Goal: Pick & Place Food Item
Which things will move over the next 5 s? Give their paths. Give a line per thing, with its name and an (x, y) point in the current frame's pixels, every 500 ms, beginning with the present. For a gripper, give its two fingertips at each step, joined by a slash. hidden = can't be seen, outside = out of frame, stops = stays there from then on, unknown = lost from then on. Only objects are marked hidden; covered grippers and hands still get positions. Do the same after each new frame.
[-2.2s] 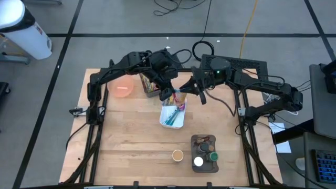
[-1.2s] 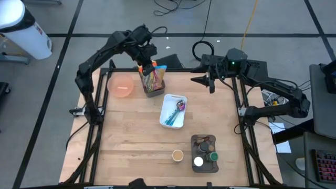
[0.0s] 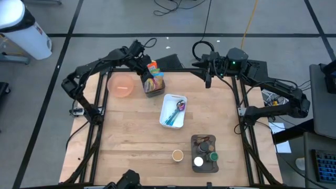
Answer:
robot's left gripper: (153, 77)/(153, 77) (156, 77)/(156, 77) (156, 77)/(156, 77) (154, 81)/(154, 81) (154, 80)/(155, 81) (153, 58)/(155, 60) (142, 63)/(141, 66) (141, 73)/(138, 76) (151, 64)/(149, 67) (168, 71)/(168, 74) (174, 103)/(172, 108)
robot's right gripper: (190, 71)/(192, 65) (191, 70)/(192, 64) (191, 70)/(192, 64) (191, 70)/(192, 64) (191, 70)/(192, 64) (190, 70)/(192, 64) (187, 78)/(189, 73) (185, 82)/(185, 77) (185, 92)/(184, 87) (186, 95)/(184, 90) (187, 103)/(184, 99)

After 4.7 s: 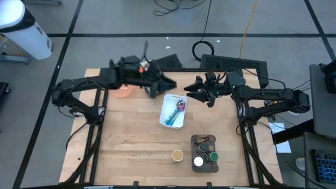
robot's left gripper: (176, 81)/(176, 85) (166, 111)/(165, 116) (161, 126)/(161, 132) (161, 131)/(163, 136) (170, 156)/(172, 161) (170, 156)/(172, 161) (168, 155)/(168, 162) (172, 159)/(171, 166) (172, 151)/(172, 159) (173, 153)/(173, 166) (179, 151)/(179, 163)
robot's right gripper: (187, 94)/(184, 89) (187, 113)/(184, 108) (185, 137)/(184, 130) (200, 156)/(196, 148) (195, 161)/(190, 153) (190, 151)/(187, 143) (181, 148)/(180, 140) (178, 145)/(178, 137) (182, 151)/(181, 143) (186, 154)/(185, 146) (188, 154)/(186, 146)

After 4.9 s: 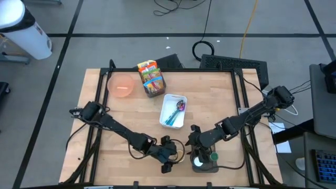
jar with tan lid: (180, 156) (184, 156) (186, 153) (187, 151) (187, 151) (188, 150) (188, 147) (189, 143) (190, 139) stops
robot's left gripper: (177, 151)/(178, 163) (182, 152)/(183, 164) (185, 149)/(186, 160) (186, 146)/(187, 157) (184, 146)/(185, 156) (183, 146)/(184, 156) (184, 140)/(186, 150) (185, 135)/(188, 144) (179, 130)/(182, 140) (165, 116)/(169, 126) (162, 118)/(166, 127)
robot's right gripper: (187, 154)/(185, 146) (188, 154)/(187, 146) (188, 153)/(187, 146) (188, 153)/(187, 145) (190, 153)/(189, 145) (195, 155)/(194, 148) (194, 151)/(192, 144) (191, 145)/(190, 138) (188, 143)/(188, 135) (188, 141)/(186, 132) (191, 144)/(185, 130)

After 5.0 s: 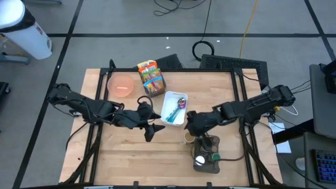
jar with tan lid: (190, 139) (190, 139) (190, 139) (190, 139) (190, 139) (190, 139) (192, 134) (195, 135) (200, 147) (205, 159) (209, 166)
robot's left gripper: (162, 118)/(166, 127) (160, 120)/(163, 130) (160, 122)/(162, 133) (160, 124)/(162, 135) (160, 124)/(162, 135) (160, 124)/(162, 135) (160, 123)/(162, 134) (161, 119)/(163, 130) (166, 109)/(172, 117) (182, 118)/(187, 124) (183, 124)/(187, 131)
robot's right gripper: (191, 144)/(185, 130) (188, 146)/(182, 134) (189, 143)/(186, 130) (192, 143)/(188, 130) (189, 143)/(186, 132) (189, 142)/(187, 133) (189, 140)/(187, 131) (193, 134)/(190, 123) (219, 145)/(210, 136) (221, 164)/(211, 157) (218, 175)/(208, 169)

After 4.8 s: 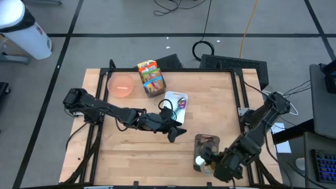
robot's left gripper: (183, 124)/(187, 131) (182, 127)/(187, 133) (183, 134)/(186, 141) (183, 134)/(186, 142) (183, 135)/(186, 142) (183, 135)/(186, 142) (183, 135)/(186, 142) (182, 128)/(184, 135) (152, 99)/(151, 104) (125, 89)/(124, 93) (123, 93)/(122, 97)
robot's right gripper: (217, 172)/(207, 165) (218, 174)/(208, 169) (219, 170)/(209, 164) (218, 172)/(208, 167) (219, 171)/(209, 166) (219, 171)/(209, 166) (219, 171)/(208, 165) (217, 167)/(207, 157) (219, 112)/(218, 110) (236, 88)/(236, 88) (228, 96)/(228, 96)

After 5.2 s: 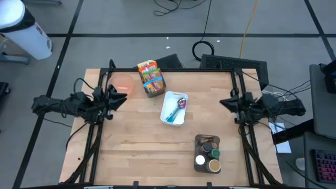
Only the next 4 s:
robot's left gripper: (128, 95)/(127, 99) (131, 101)/(130, 103) (133, 103)/(133, 103) (131, 104)/(131, 105) stops
robot's right gripper: (220, 101)/(220, 101) (213, 107)/(213, 107) (211, 109)/(211, 109) (212, 108)/(212, 108) (211, 109)/(211, 109) (212, 117)/(212, 117) stops

